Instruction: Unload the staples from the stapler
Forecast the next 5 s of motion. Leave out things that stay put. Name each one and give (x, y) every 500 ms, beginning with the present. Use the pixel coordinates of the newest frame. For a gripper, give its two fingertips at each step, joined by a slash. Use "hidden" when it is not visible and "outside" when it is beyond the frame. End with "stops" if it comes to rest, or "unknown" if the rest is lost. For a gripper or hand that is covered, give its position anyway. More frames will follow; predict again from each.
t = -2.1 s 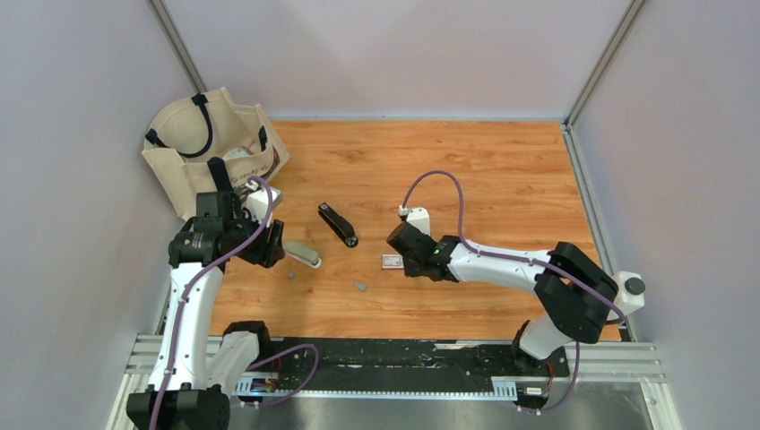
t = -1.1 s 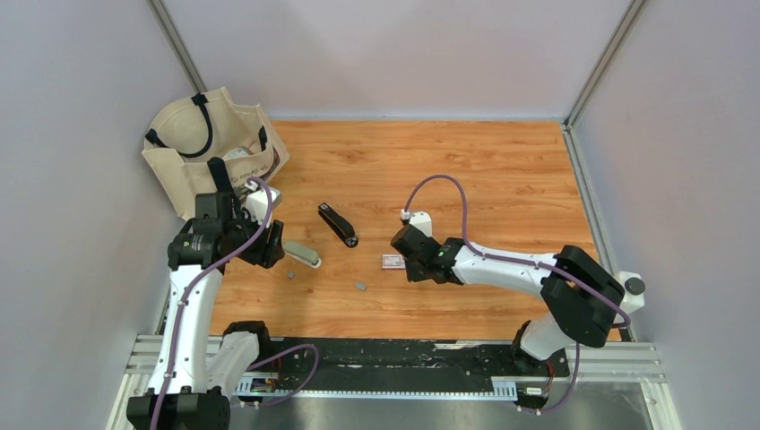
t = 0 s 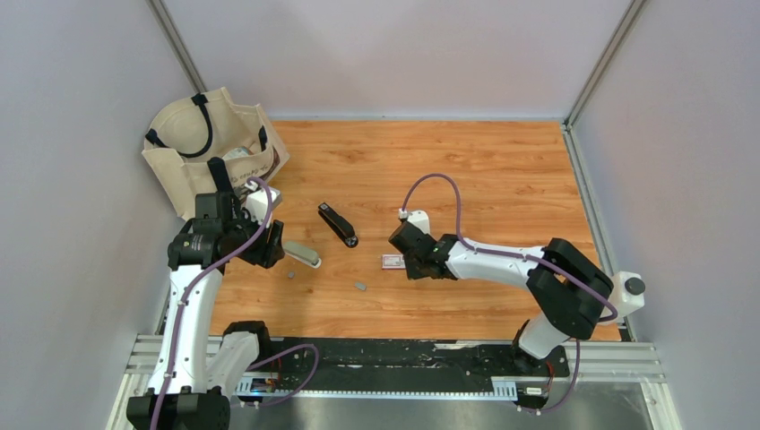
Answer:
robot's right gripper: (415, 269)/(415, 269) (414, 268)/(414, 268) (385, 279)/(401, 271) (353, 293)/(364, 279) (355, 293)/(364, 280) (359, 289)/(362, 285) (368, 284)/(370, 282) (402, 257)/(405, 255) (414, 257)/(417, 256) stops

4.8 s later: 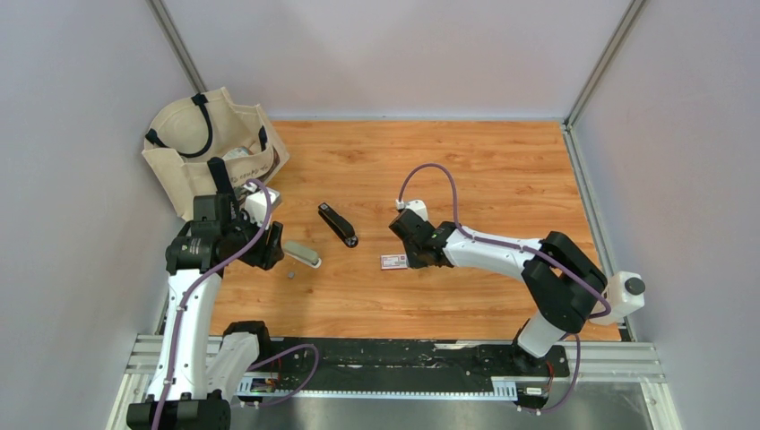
robot's left gripper: (266, 246)/(283, 254) (266, 246)/(283, 255) (267, 248)/(283, 256) (267, 248)/(283, 256) (267, 248)/(283, 256) (267, 248)/(283, 256) (267, 248)/(283, 256) (267, 248)/(283, 256) (268, 248)/(284, 256) (272, 246)/(290, 256) (314, 237)/(326, 254)
robot's right gripper: (416, 259)/(420, 258) (415, 260)/(422, 258) (416, 254)/(421, 252) (417, 250)/(422, 249) (417, 248)/(421, 247) (418, 248)/(421, 247) (420, 250)/(423, 249) (417, 247)/(422, 246) (420, 253)/(424, 252) (415, 248)/(420, 247) (428, 244)/(442, 243)

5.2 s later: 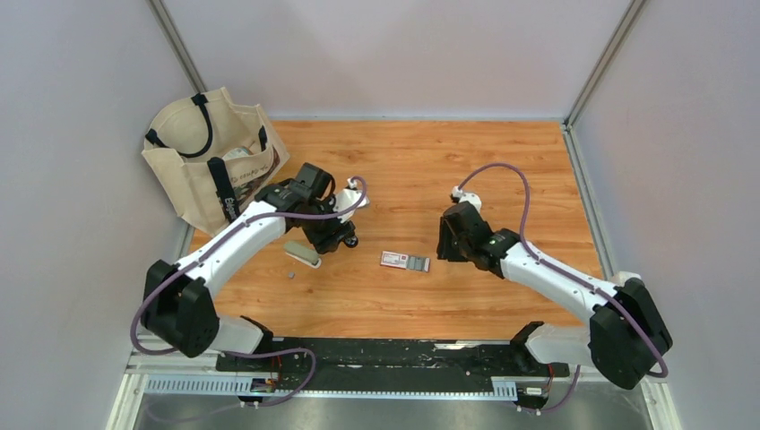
robot's left gripper: (327, 233)/(336, 250) (360, 235)/(363, 246) (370, 240)/(371, 251) (378, 250)/(377, 263) (382, 250)/(381, 263) (383, 252)/(383, 264) (383, 251)/(383, 263) (383, 251)/(383, 263) (382, 251)/(382, 261) (382, 251)/(382, 261) (377, 229)/(381, 247)
robot's right gripper: (438, 251)/(449, 252) (435, 263)/(439, 264) (429, 264)/(433, 266) (429, 265)/(430, 266) (428, 264)/(429, 264) (423, 263)/(424, 263) (415, 263)/(416, 263) (410, 262)/(413, 263) (407, 261)/(411, 263) (410, 262)/(417, 264) (430, 251)/(446, 259)

